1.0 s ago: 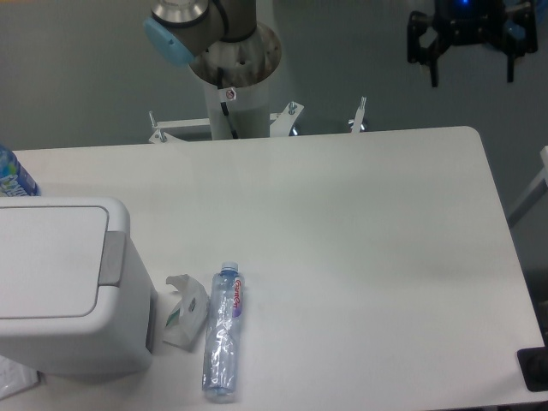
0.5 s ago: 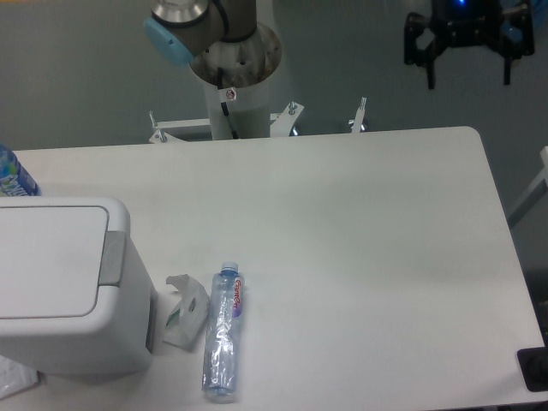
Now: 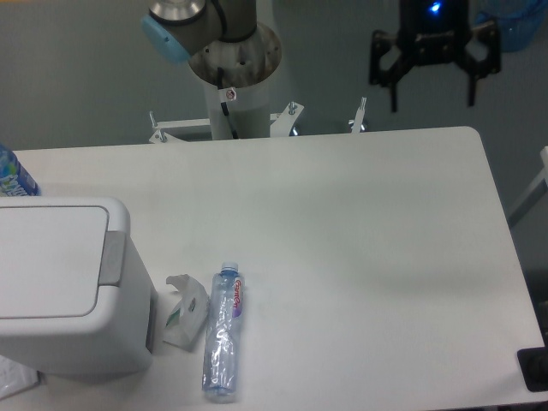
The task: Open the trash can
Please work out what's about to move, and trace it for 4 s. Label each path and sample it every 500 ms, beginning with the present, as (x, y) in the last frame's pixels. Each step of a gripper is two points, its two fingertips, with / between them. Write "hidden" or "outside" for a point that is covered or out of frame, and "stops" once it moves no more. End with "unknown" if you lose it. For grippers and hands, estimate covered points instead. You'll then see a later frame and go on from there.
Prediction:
white trash can lid: (50, 261) (50, 261) (50, 261) (50, 261) (50, 261) (50, 261) (29, 247) hidden hidden
gripper: (472, 99)/(401, 106) (373, 162)/(303, 166) (279, 247)/(208, 245) (240, 255)/(169, 255) (202, 258)/(132, 257) (196, 260)/(126, 259) (189, 263)/(121, 261) (189, 263)/(121, 261) (243, 255)/(168, 257)

